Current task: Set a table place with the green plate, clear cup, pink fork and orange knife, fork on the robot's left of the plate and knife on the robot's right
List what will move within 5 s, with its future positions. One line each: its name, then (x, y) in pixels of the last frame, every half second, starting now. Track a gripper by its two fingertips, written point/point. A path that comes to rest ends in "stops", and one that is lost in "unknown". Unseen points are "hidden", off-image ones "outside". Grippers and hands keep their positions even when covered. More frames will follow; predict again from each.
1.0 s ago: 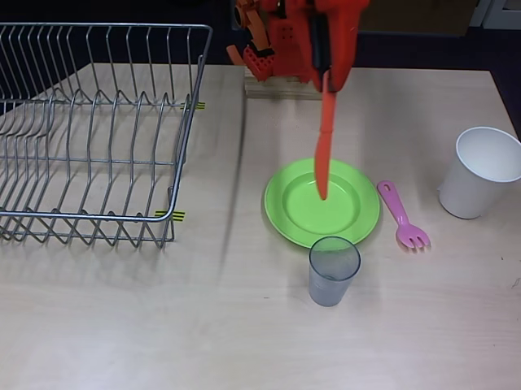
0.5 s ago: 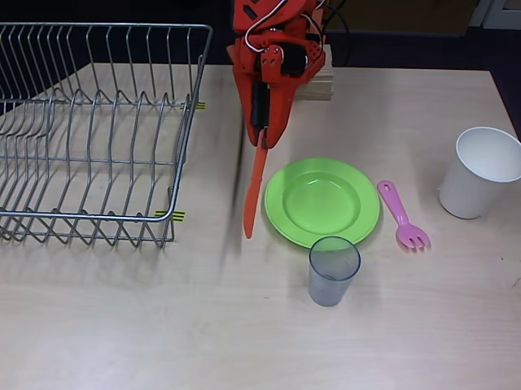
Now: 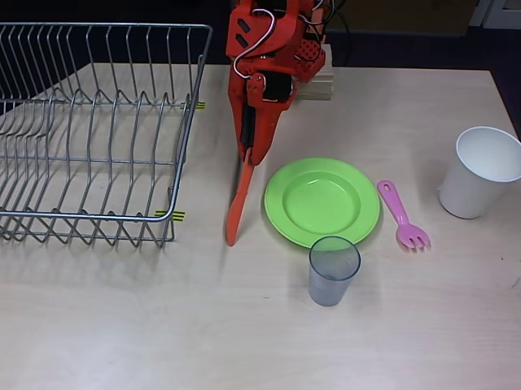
orange plastic knife: (239, 201) (239, 203) (238, 209) (236, 214) stops
gripper: (244, 164)/(245, 164) (250, 166)/(252, 168) (256, 167)/(260, 174) (280, 153)/(280, 153) (297, 136)/(297, 136) (293, 135)/(293, 135) stops

